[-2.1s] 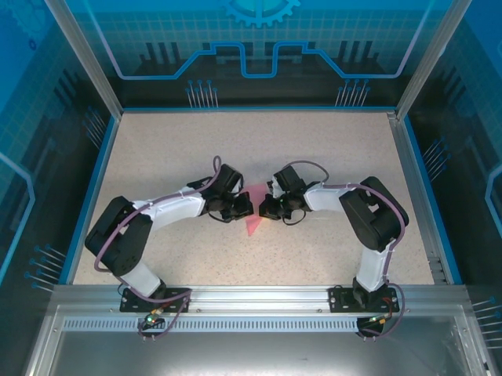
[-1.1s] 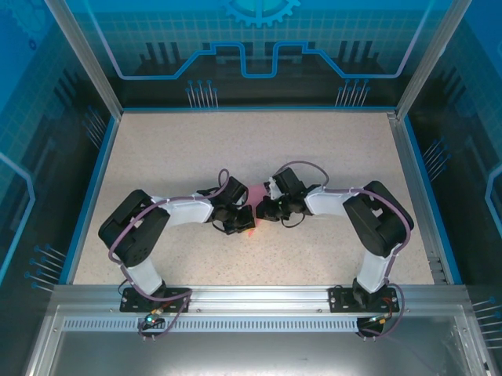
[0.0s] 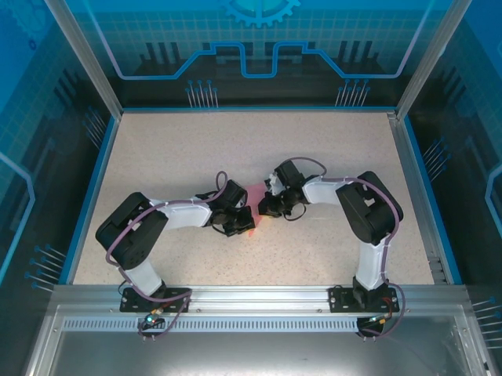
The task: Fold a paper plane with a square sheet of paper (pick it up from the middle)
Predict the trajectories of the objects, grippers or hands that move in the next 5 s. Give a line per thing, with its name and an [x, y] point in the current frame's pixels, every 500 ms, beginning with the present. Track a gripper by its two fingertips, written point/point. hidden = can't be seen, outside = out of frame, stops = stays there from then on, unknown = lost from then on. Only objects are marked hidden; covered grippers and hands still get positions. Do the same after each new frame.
robot's left gripper: [251, 229]/[252, 229] [252, 229]/[252, 229] [252, 229]/[252, 229] [254, 226]/[254, 226] [253, 229]/[253, 228] [251, 234]/[252, 234] [247, 235]/[247, 235] [255, 216]/[255, 216] [247, 218]/[247, 218] stops
robot's right gripper: [260, 214]/[261, 214] [274, 194]/[275, 194] [256, 215]/[257, 215] [257, 217]/[257, 217] [257, 217]/[257, 217] [256, 218]/[256, 218] [256, 210]/[260, 211] [268, 203]/[275, 205] [265, 207]/[271, 209] [262, 205]/[268, 207] [260, 207]/[263, 208]

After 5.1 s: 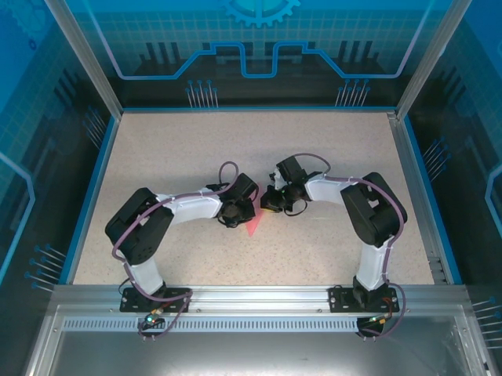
pink paper sheet: [255, 204] [268, 197] [278, 192] [273, 199] [268, 205] stops
robot's left gripper: [245, 218]/[246, 218] [234, 205]/[248, 202] [230, 199]/[255, 196] [248, 213]/[264, 219] [259, 209]/[268, 216] [260, 213]/[265, 217] [259, 216]/[261, 217] [259, 218]/[260, 218] [260, 219]/[261, 219] [259, 219]/[260, 219] [257, 221]/[257, 221]
robot's right gripper: [261, 208]/[262, 208] [271, 191]/[271, 191] [278, 190]/[278, 190] [274, 203]/[274, 203] [273, 207]/[273, 207] [273, 206]/[273, 206] [269, 199]/[279, 208] [270, 202]/[279, 206] [265, 206]/[273, 209] [264, 209]/[274, 212] [262, 205]/[271, 208]

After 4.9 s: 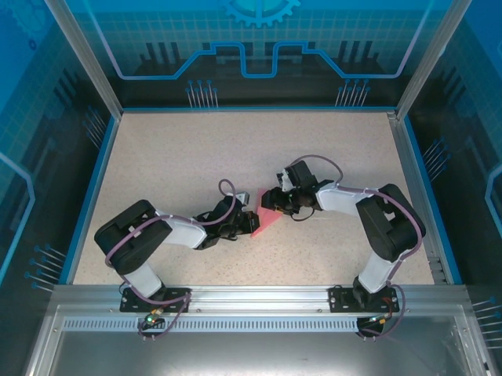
robot's left gripper: [257, 221]/[258, 221] [256, 220]/[256, 220] [250, 221]/[257, 219] [251, 216]/[258, 214] [258, 217]/[260, 216] [255, 219]/[255, 218] [254, 219]/[255, 218] [253, 209]/[255, 208] [256, 214]/[257, 213] stops

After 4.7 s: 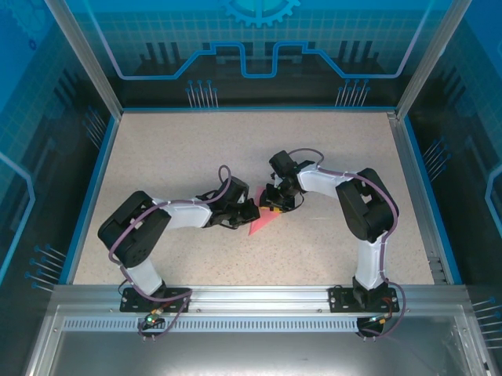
robot's right gripper: [264, 208]/[272, 211] [264, 208]/[272, 211] [264, 209]/[272, 211] [264, 207]/[272, 209] [261, 202]/[262, 202] [260, 208]/[260, 208] [264, 205]/[265, 205] [263, 205]/[264, 205] [278, 181]/[278, 181] [263, 198]/[264, 198] [267, 198]/[267, 198]

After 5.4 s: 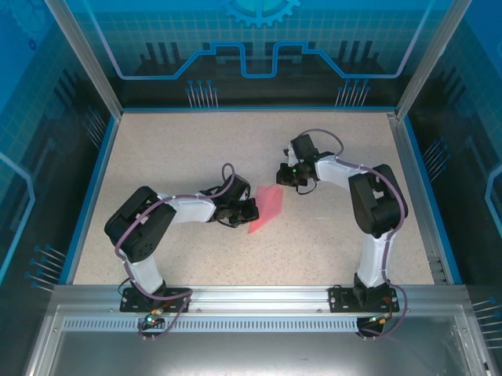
robot's left gripper: [256, 218]/[256, 218] [256, 218]/[256, 218] [253, 217]/[256, 216] [259, 209]/[259, 209] [257, 220]/[257, 220] [256, 223]/[257, 223] [254, 225]/[254, 225] [253, 227]/[253, 227] stops
robot's right gripper: [278, 181]/[279, 181] [261, 206]/[261, 206] [262, 210]/[263, 210] stops

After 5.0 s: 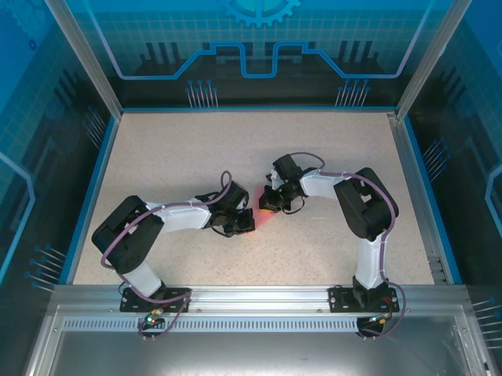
robot's right gripper: [261, 210]/[261, 210] [261, 210]/[261, 210] [261, 210]/[261, 210] [260, 210]/[261, 210] [260, 210]/[261, 210] [254, 214]/[254, 214] [255, 220]/[255, 221] [259, 211]/[260, 212] [272, 194]/[272, 195] [272, 187]/[273, 187] [265, 197]/[266, 197]

